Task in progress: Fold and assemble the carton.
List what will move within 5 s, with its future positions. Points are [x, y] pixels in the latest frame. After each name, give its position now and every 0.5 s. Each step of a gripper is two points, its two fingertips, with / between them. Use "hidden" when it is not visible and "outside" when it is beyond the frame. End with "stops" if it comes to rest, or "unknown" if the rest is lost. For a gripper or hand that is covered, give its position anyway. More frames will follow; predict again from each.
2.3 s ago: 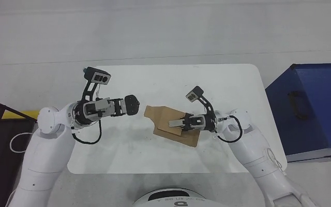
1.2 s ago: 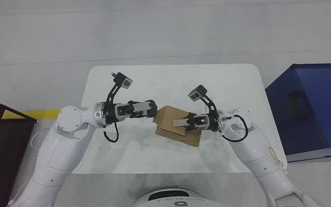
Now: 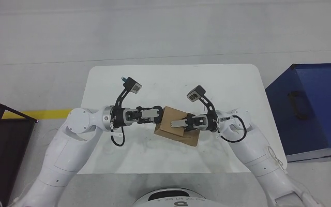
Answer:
brown cardboard carton: [177, 126] [178, 126] [178, 126] [178, 126] [178, 126] [180, 127] [183, 127] [183, 126] [183, 124] [183, 122] [186, 121]
robot's left gripper: [165, 114]/[157, 113] [162, 114]/[154, 113] [160, 114]/[153, 113] [165, 116]/[158, 117] [167, 117]/[159, 118] [151, 114]/[142, 115] [160, 120]/[159, 123] [168, 121]/[173, 125] [157, 114]/[156, 116] [146, 111]/[138, 109] [143, 110]/[133, 106]
robot's right gripper: [170, 124]/[170, 124] [170, 124]/[170, 124] [170, 124]/[170, 124] [171, 125]/[171, 125] [171, 125]/[171, 125] [174, 127]/[174, 127] [180, 126]/[180, 126] [180, 124]/[180, 124] [182, 122]/[182, 122] [182, 118]/[182, 118] [175, 119]/[175, 119]

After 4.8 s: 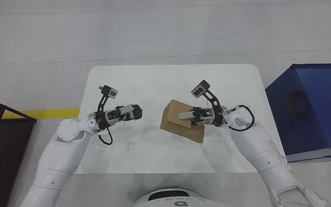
brown cardboard carton: [183, 122] [190, 120] [196, 117] [202, 115] [208, 112] [205, 113] stops
robot's left gripper: [142, 110]/[132, 107] [140, 106]/[128, 103] [137, 104]/[123, 101] stops
robot's right gripper: [177, 116]/[177, 116] [170, 118]/[170, 118] [180, 114]/[180, 114] [188, 121]/[188, 121] [197, 119]/[199, 119] [193, 120]/[206, 112] [193, 121]/[202, 113] [193, 124]/[201, 118] [174, 135]/[201, 119] [194, 131]/[223, 127] [217, 121]/[224, 128]

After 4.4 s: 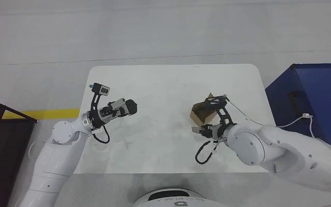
brown cardboard carton: [205, 111] [205, 111] [205, 111] [198, 106] [190, 101] [196, 101] [198, 100] [198, 100] [198, 101] [197, 99] [195, 102]
robot's right gripper: [190, 130]/[221, 124] [215, 123]/[225, 131] [223, 111]/[225, 118] [209, 95]/[213, 104] [193, 85]/[200, 93] [201, 81]/[211, 97] [208, 87]/[213, 102] [208, 94]/[214, 105] [201, 97]/[208, 105] [200, 101]/[200, 101] [196, 102]/[205, 107]

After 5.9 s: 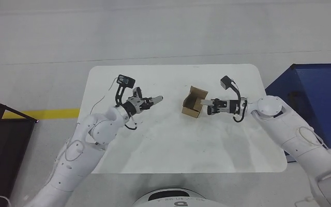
brown cardboard carton: [194, 102] [194, 102] [196, 104] [197, 102] [196, 104] [192, 105] [188, 107] [184, 108] [182, 107] stops
robot's left gripper: [141, 91]/[163, 99] [162, 81]/[182, 87] [173, 92]/[192, 100] [171, 91]/[192, 99] [166, 93]/[190, 103] [168, 96]/[192, 107] [180, 101]/[185, 103] [179, 100]/[180, 101] [153, 98]/[176, 107] [145, 109]/[169, 122] [148, 105]/[172, 115]
robot's right gripper: [201, 101]/[205, 108] [203, 104]/[205, 111] [201, 102]/[202, 108] [201, 100]/[202, 107] [202, 99]/[203, 106] [198, 102]/[200, 108] [194, 104]/[198, 109] [196, 103]/[199, 109] [202, 96]/[202, 102] [193, 87]/[195, 89] [183, 94]/[190, 95]

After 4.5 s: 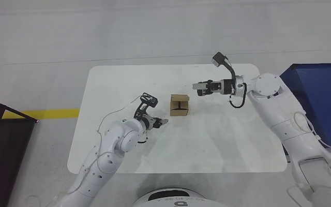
robot's left gripper: [145, 109]/[169, 122] [148, 105]/[172, 115] [144, 104]/[167, 113] [142, 106]/[166, 115] [149, 108]/[173, 120] [153, 106]/[177, 116] [154, 103]/[179, 113] [153, 103]/[177, 113] [148, 103]/[171, 111] [142, 103]/[165, 109] [144, 105]/[168, 114]
robot's right gripper: [193, 87]/[195, 89] [183, 94]/[190, 95] [178, 93]/[193, 97] [183, 103]/[194, 105] [181, 101]/[192, 103] [179, 101]/[191, 103] [177, 88]/[189, 95] [178, 87]/[189, 93] [182, 100]/[192, 103] [186, 108]/[197, 110] [183, 102]/[197, 106]

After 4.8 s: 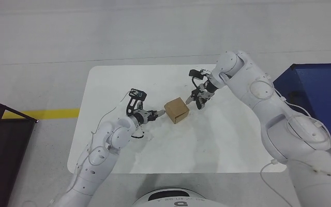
brown cardboard carton: [176, 110] [176, 110] [176, 110] [176, 110] [176, 110] [176, 110] [178, 110] [178, 110] [176, 109] [177, 109] [169, 109]
robot's left gripper: [143, 105]/[166, 112] [146, 106]/[170, 115] [146, 106]/[170, 113] [142, 108]/[165, 114] [146, 107]/[169, 113] [146, 107]/[169, 113] [147, 106]/[171, 113] stops
robot's right gripper: [184, 103]/[197, 106] [181, 104]/[195, 107] [179, 105]/[194, 108] [179, 104]/[194, 107] [174, 104]/[194, 108] [174, 105]/[192, 109] [172, 107]/[190, 110] [171, 108]/[189, 110] [169, 110]/[186, 112] [168, 107]/[188, 110] [172, 98]/[186, 106]

